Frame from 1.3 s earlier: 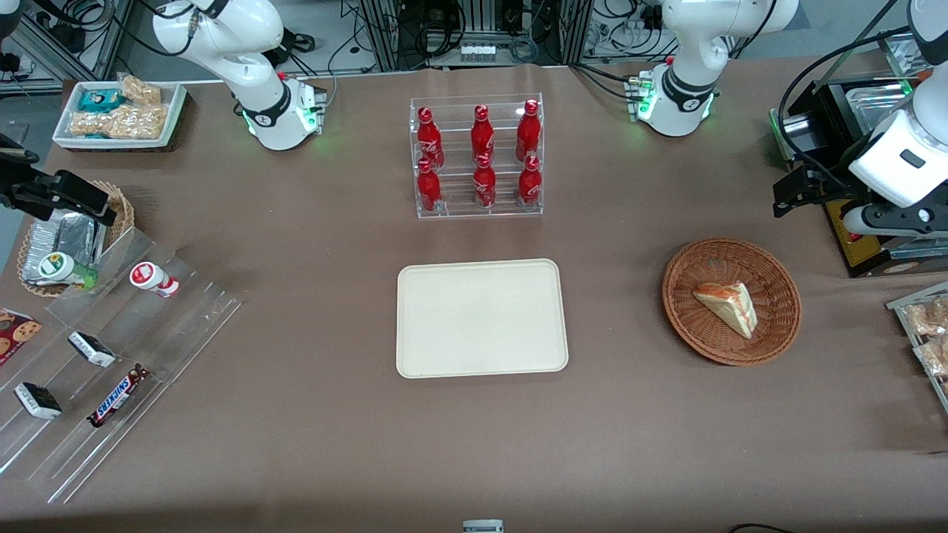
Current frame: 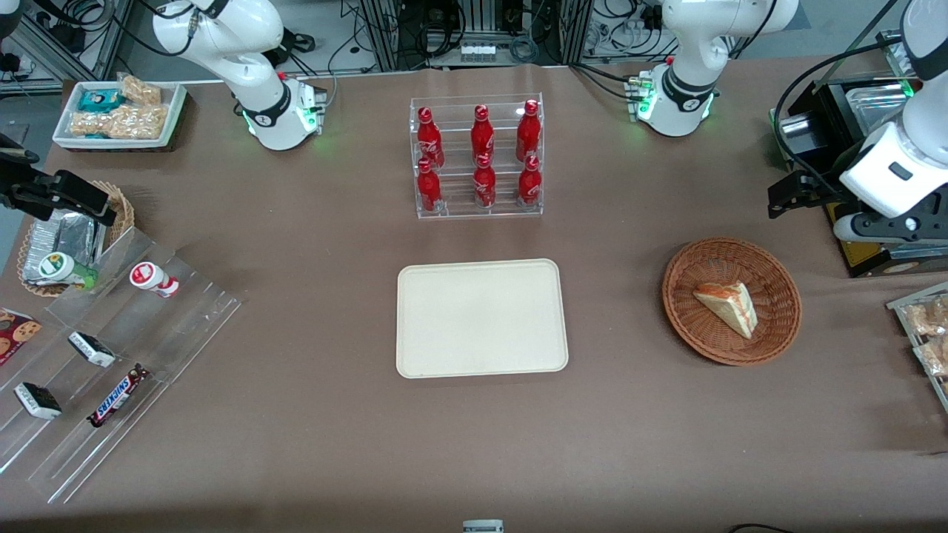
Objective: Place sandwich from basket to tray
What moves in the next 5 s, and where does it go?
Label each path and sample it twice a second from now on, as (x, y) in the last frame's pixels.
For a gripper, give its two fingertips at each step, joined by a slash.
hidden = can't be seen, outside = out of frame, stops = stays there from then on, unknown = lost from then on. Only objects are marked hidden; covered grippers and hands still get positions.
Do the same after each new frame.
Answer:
triangular sandwich: (729, 306) (729, 306) (729, 306) (729, 306) (729, 306) (729, 306) (712, 308) (626, 305) (543, 313) (486, 317) (476, 315)
gripper: (773, 213)/(834, 215) (761, 236)/(814, 235) (743, 273)/(788, 265) (746, 296)/(776, 271) (735, 316)/(753, 283) (722, 305)/(735, 284) (721, 302)/(727, 294) (625, 294)/(631, 289) (518, 291)/(525, 289) (477, 296)/(483, 296) (471, 300)/(484, 298)

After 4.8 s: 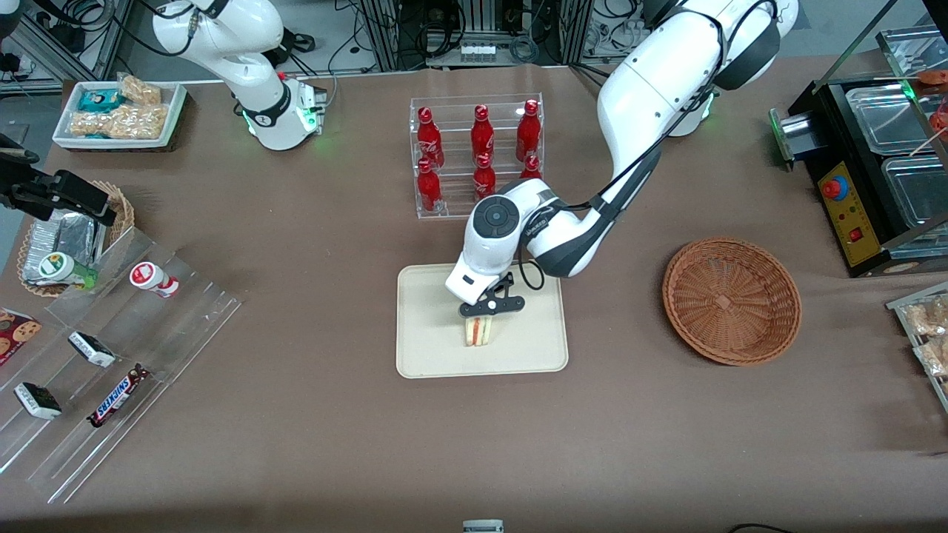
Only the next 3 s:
gripper: (475, 298)/(481, 297) (460, 300)/(492, 296) (497, 288)/(544, 276) (585, 317)/(630, 299) (650, 299)/(700, 285) (744, 255)/(801, 253) (818, 222)/(880, 228)

